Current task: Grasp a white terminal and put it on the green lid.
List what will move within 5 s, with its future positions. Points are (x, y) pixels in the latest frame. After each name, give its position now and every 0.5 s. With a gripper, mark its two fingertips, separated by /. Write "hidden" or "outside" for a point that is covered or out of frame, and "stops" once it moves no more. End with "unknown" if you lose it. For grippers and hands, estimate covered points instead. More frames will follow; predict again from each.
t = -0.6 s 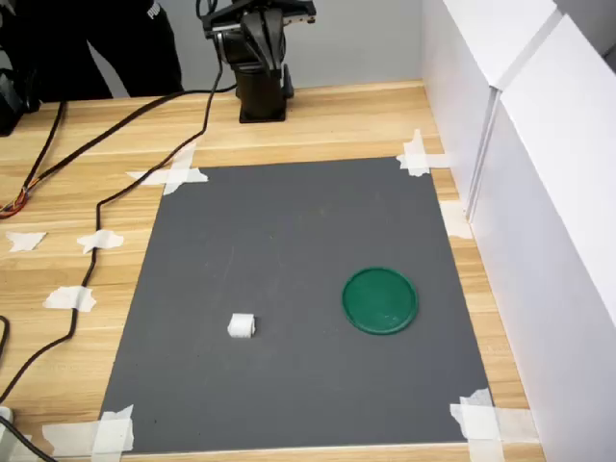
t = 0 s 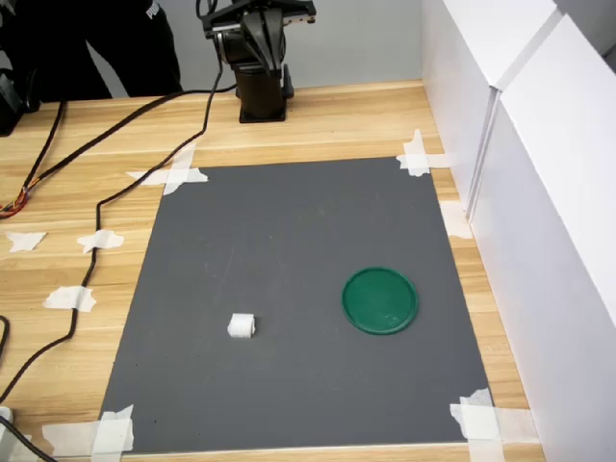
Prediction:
gripper: (276, 78)/(276, 78) (273, 72)/(273, 72) (277, 61)/(277, 61) (259, 108)/(254, 110) (281, 120)/(222, 142) (246, 173)/(171, 202) (267, 223)/(203, 263) (267, 268)/(204, 307) (265, 284)/(210, 322) (264, 298)/(211, 335) (265, 303)/(213, 340)

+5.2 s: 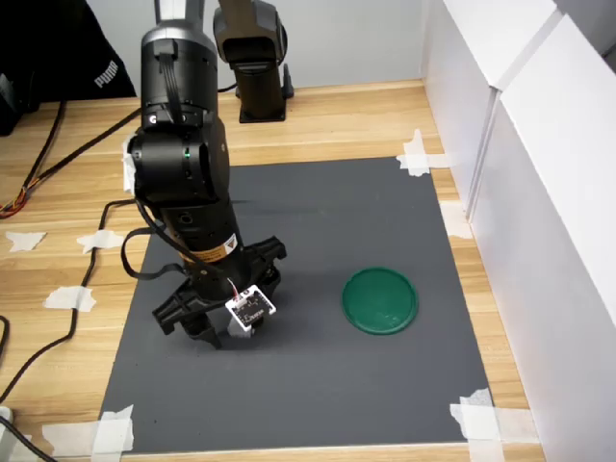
white terminal block: (242, 325) (242, 325) (281, 291) (350, 266) (383, 270) (377, 281) (373, 286) (368, 292) stops
gripper: (266, 305)/(214, 342) (254, 314)/(227, 334) (258, 287)/(227, 307) (361, 249)/(343, 273) (387, 260)/(371, 284) (377, 275)/(362, 298) (384, 264)/(356, 303) (366, 185)/(349, 196) (245, 105)/(245, 105) (237, 98)/(237, 98) (246, 105)/(246, 105)

